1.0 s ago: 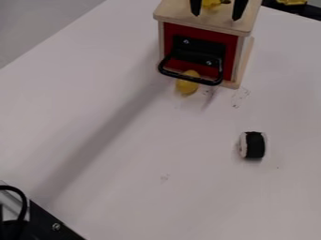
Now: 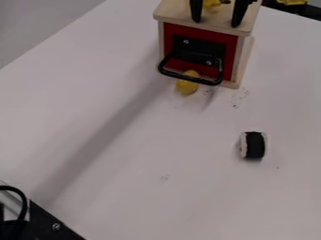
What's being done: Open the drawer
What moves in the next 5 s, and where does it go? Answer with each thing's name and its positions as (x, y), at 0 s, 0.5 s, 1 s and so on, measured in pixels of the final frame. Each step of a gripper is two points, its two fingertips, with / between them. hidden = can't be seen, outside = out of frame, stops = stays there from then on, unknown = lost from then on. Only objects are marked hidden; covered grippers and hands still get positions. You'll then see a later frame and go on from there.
red-fronted wooden drawer with black handle: (205, 41) (205, 41) (205, 41) (205, 41) (205, 41) (205, 41) (205, 41) (203, 43) (202, 45) (198, 53) (193, 67)
yellow lemon: (188, 83) (188, 83) (188, 83) (188, 83) (188, 83) (188, 83) (188, 83) (188, 83) (188, 84) (175, 96) (153, 117)
black robot gripper: (197, 22)/(234, 27) outside outside (183, 59)/(231, 68) (185, 59)/(230, 67) (203, 64)/(244, 70) (213, 67)/(244, 72) (214, 78)/(232, 81) (212, 89)/(222, 91) (211, 101)/(221, 103) (210, 120)/(220, 122)

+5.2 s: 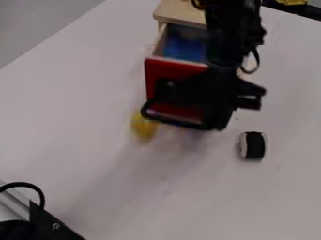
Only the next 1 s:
red-fronted wooden drawer with black handle: (191, 72) (197, 90) (203, 90)
yellow lemon: (144, 125) (92, 137) (47, 133)
black robot gripper: (209, 128)/(220, 130) (215, 152)/(227, 154) (206, 137)/(237, 142)

